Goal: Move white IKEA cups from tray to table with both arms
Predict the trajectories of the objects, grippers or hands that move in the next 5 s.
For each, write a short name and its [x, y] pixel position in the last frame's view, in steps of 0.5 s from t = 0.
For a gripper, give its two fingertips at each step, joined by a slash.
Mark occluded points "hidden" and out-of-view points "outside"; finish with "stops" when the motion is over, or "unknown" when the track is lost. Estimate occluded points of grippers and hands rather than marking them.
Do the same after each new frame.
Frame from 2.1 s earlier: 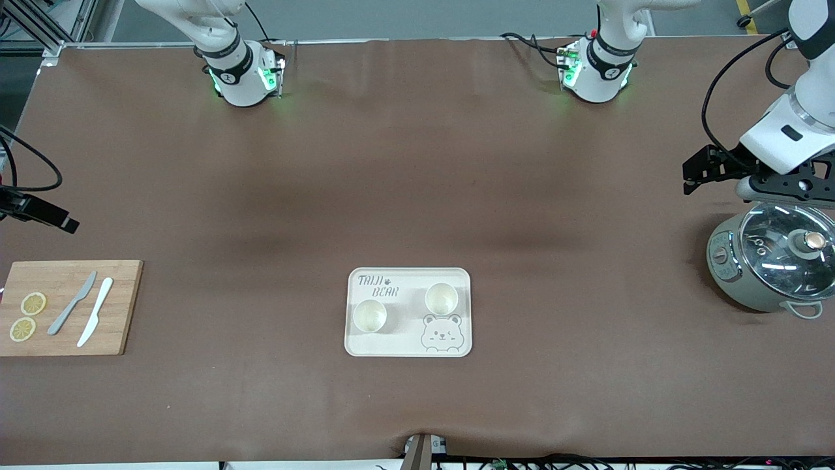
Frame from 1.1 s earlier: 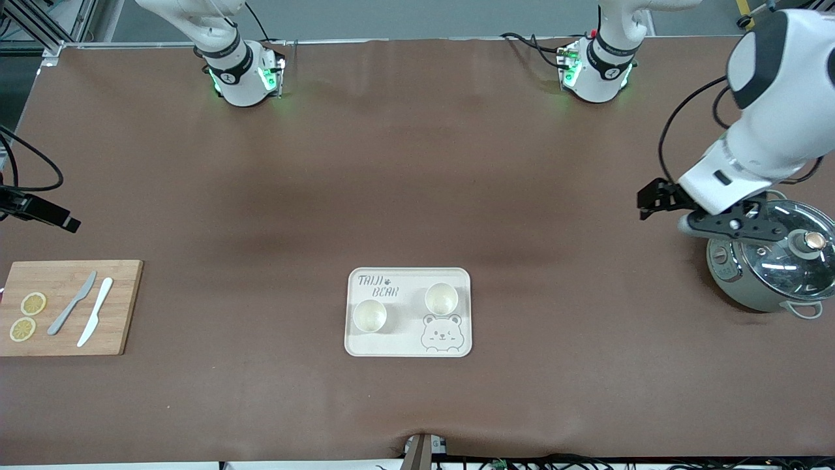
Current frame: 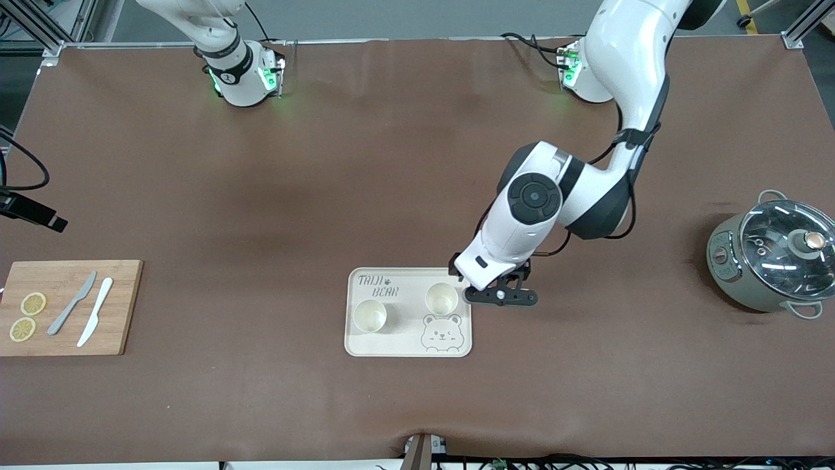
white cup: [442, 299] [442, 299] [442, 299] [442, 299] [442, 299] [452, 300] [505, 300] [556, 300] [570, 289] [584, 278] [595, 269]
robot's left gripper: [461, 277]/[502, 280] [445, 289]/[483, 293] [444, 303]/[480, 307] [440, 304]/[476, 308] [446, 304]/[458, 305] [456, 311]/[458, 311] [503, 319]/[504, 319] [572, 304]/[574, 304] [591, 281]/[592, 281] [608, 274]/[609, 274] [607, 276]/[608, 276]
robot's right gripper: [21, 214]/[64, 227] [23, 216]/[65, 228] [38, 219]/[82, 229] [34, 220]/[79, 227] [25, 219]/[70, 227] [28, 220]/[73, 227] [36, 226]/[81, 231] [20, 227]/[66, 232] [17, 225]/[64, 231] [67, 219]/[109, 231] [199, 232]/[237, 251]

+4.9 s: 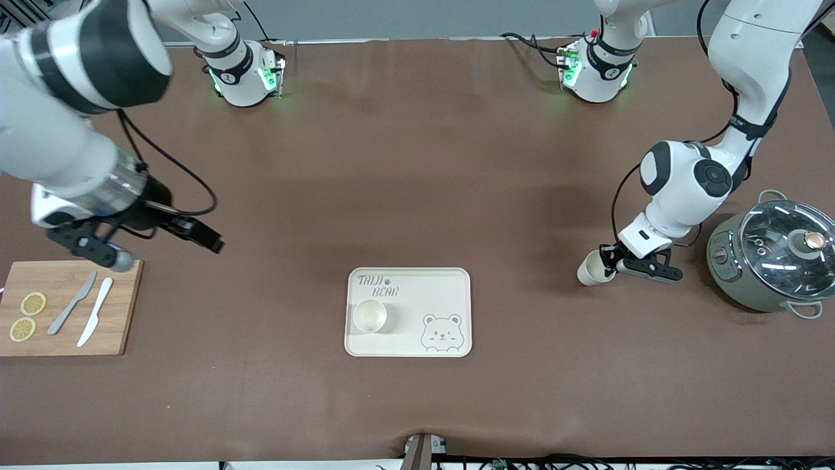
robot's left gripper: [607, 275]/[609, 275] [605, 278]/[606, 278] [598, 276]/[621, 281] [623, 258]/[661, 266] [655, 259]/[696, 264] [675, 247]/[720, 253] [682, 221]/[731, 228] [686, 205]/[736, 212] [671, 190]/[726, 204] [665, 193]/[719, 208] [663, 193]/[717, 208]
robot's right gripper: [181, 230]/[219, 248] [265, 245]/[301, 265] [314, 259]/[350, 276] [326, 273]/[360, 288] [326, 288]/[360, 303] [326, 297]/[359, 311] [329, 301]/[362, 316] [333, 303]/[365, 316] [336, 304]/[368, 317] stops

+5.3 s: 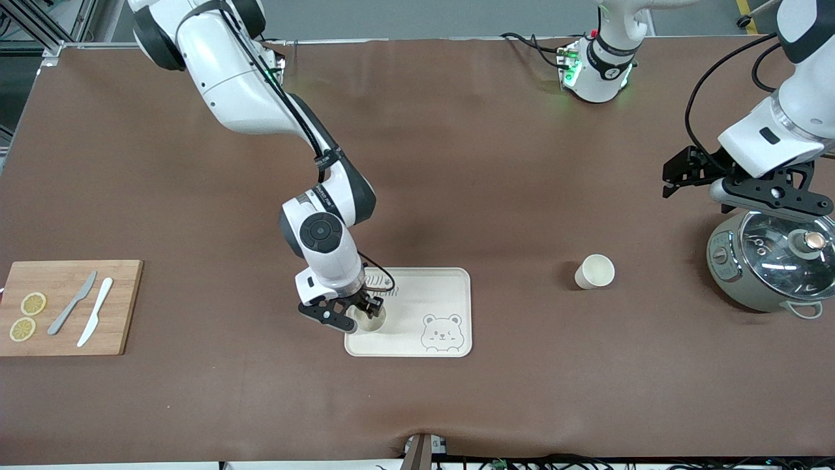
white cup: [369, 316] [370, 316] [371, 313] [326, 297] [281, 272] [249, 250] [241, 252] [243, 262] [245, 273] [247, 279] [247, 282]
robot's left gripper: [666, 194]/[720, 208] [664, 197]/[717, 211] [664, 197]/[717, 211] [663, 205]/[716, 218] [661, 216]/[714, 229] [657, 219]/[709, 227] [659, 227]/[711, 235] [653, 227]/[705, 235] stops
robot's right gripper: [346, 306]/[371, 315] [357, 310]/[363, 312] [360, 311]/[361, 312] [318, 295]/[319, 296] [264, 272]/[265, 273] [228, 247]/[230, 248] [216, 251]/[218, 251] [219, 262]/[220, 262] [230, 276]/[231, 276] [231, 279]/[234, 279] [220, 281]/[241, 280]

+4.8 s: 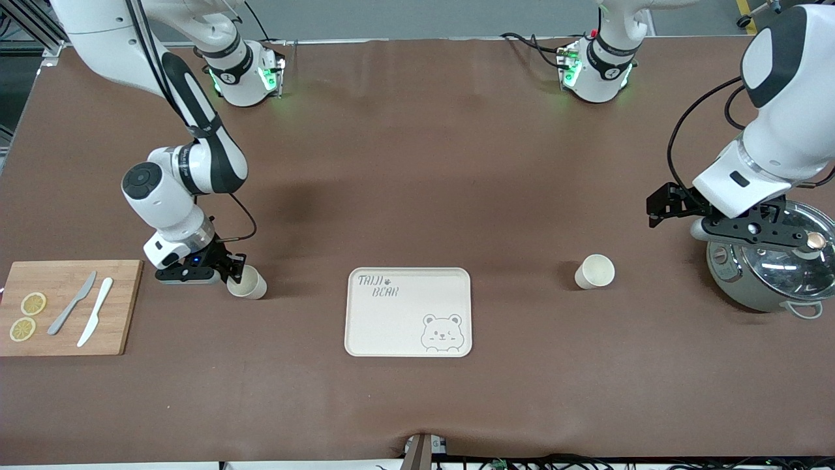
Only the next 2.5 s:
robot's left gripper: [653, 224]/[705, 232] [651, 223]/[704, 232] [651, 223]/[703, 232] [641, 221]/[693, 231] stops
robot's right gripper: [227, 281]/[237, 280] [205, 267]/[240, 266] [185, 221]/[226, 228] [202, 215]/[242, 224] [179, 206]/[223, 213] [159, 199]/[204, 209]

